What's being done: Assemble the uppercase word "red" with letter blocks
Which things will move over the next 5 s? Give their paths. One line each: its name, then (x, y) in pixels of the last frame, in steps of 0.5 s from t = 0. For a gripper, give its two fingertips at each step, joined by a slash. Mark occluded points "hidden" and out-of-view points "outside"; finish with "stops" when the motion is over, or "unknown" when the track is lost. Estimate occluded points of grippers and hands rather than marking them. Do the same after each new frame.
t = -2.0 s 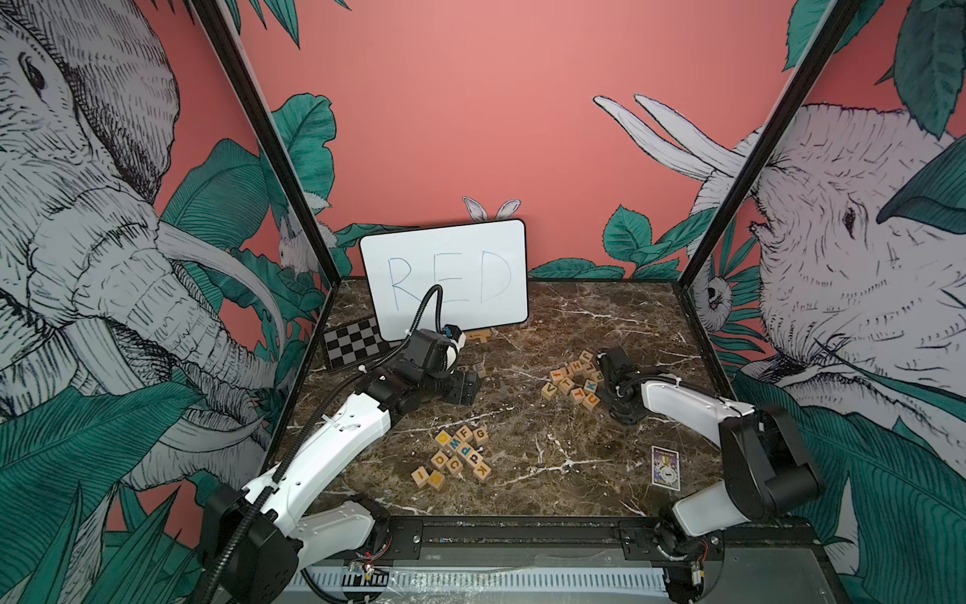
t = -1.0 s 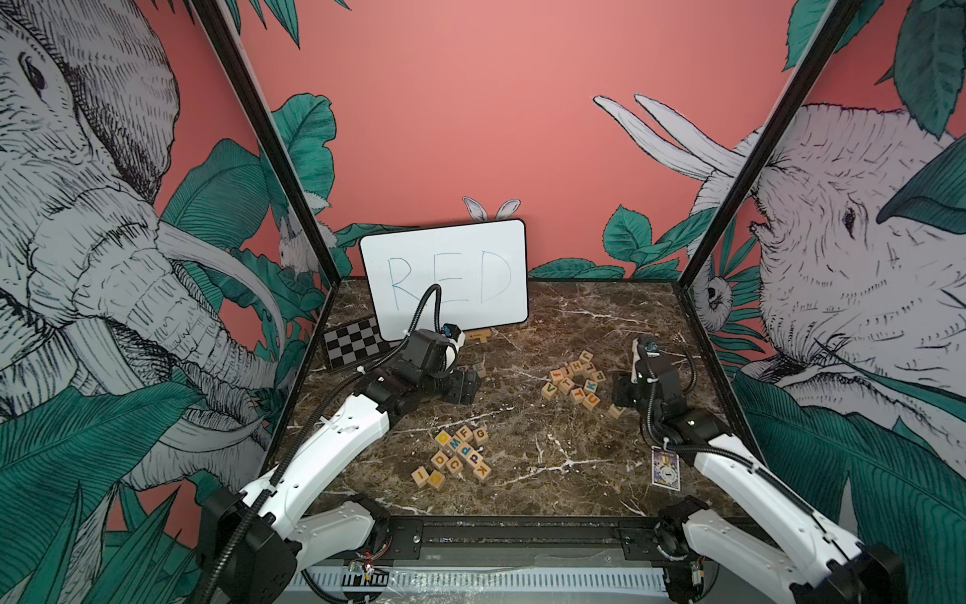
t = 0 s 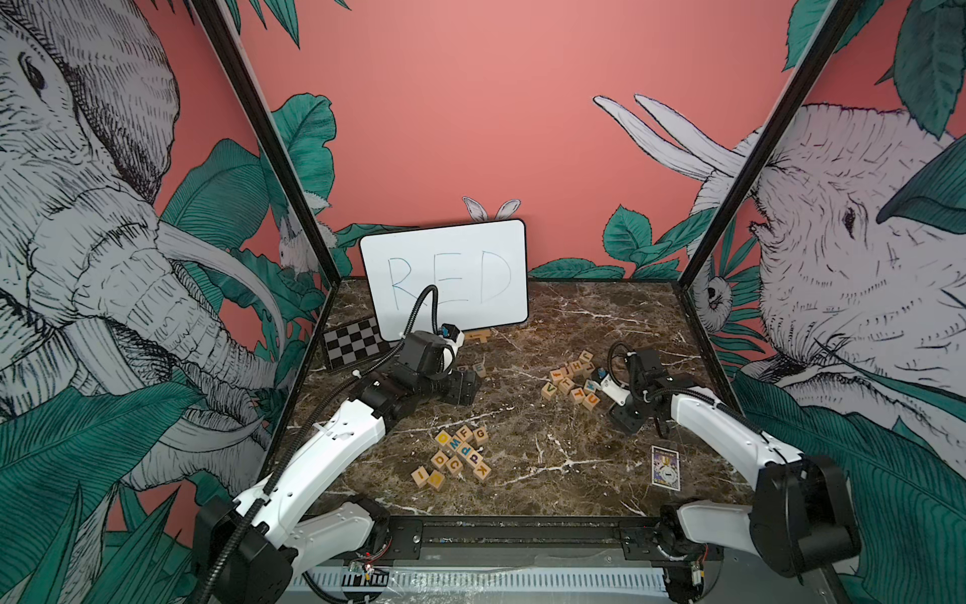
left gripper: (477, 379)/(472, 399) (478, 379)/(472, 399) (478, 379)/(472, 399) (478, 379)/(472, 399) (478, 379)/(472, 399) (478, 379)/(472, 399) (476, 379)/(471, 399) (473, 378)/(468, 399) (465, 374)/(462, 394) (458, 370)/(456, 389) (454, 368)/(453, 387)
right gripper: (610, 408)/(625, 423) (608, 405)/(623, 420) (608, 405)/(622, 417) (608, 405)/(620, 414) (608, 405)/(620, 414) (613, 403)/(625, 412) (631, 369)/(645, 370) (586, 371)/(599, 371) (548, 369)/(562, 369) (511, 367)/(524, 365) (489, 365)/(503, 364)

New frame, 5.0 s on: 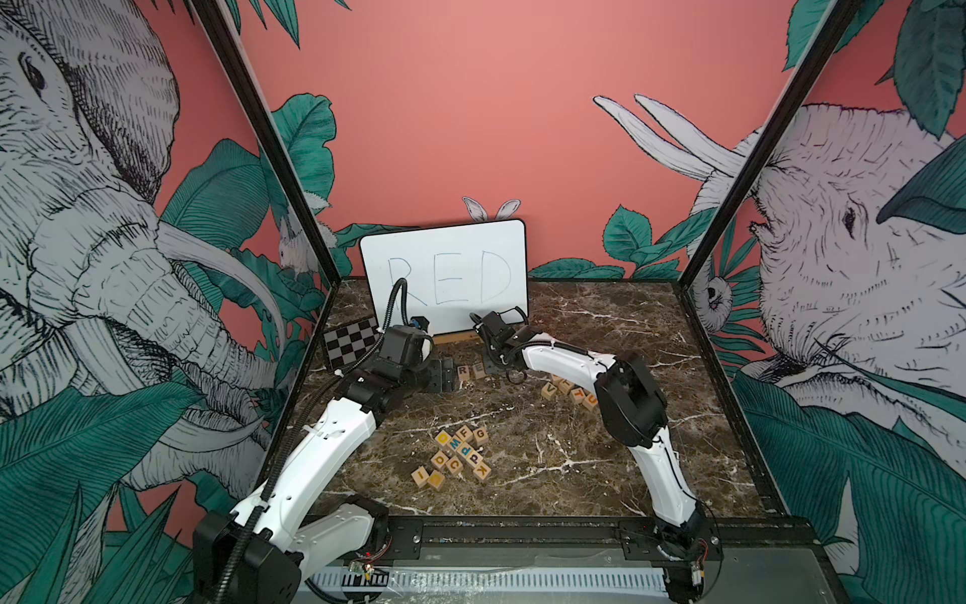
left gripper: (454, 368)/(453, 387) (453, 368)/(451, 387) (453, 368)/(451, 387) (453, 368)/(451, 387) (453, 368)/(451, 387) (453, 369)/(451, 387) (453, 369)/(451, 387) (453, 370)/(451, 388) (445, 373)/(443, 391) (431, 376)/(421, 391) (413, 378)/(390, 388)
right gripper: (489, 365)/(503, 364) (488, 365)/(501, 364) (488, 365)/(501, 364) (485, 365)/(503, 364) (485, 365)/(504, 364) (495, 366)/(515, 365) (521, 369)/(542, 368) (546, 371)/(569, 371) (586, 390)/(614, 390) (608, 395)/(639, 396) (617, 391)/(650, 393)

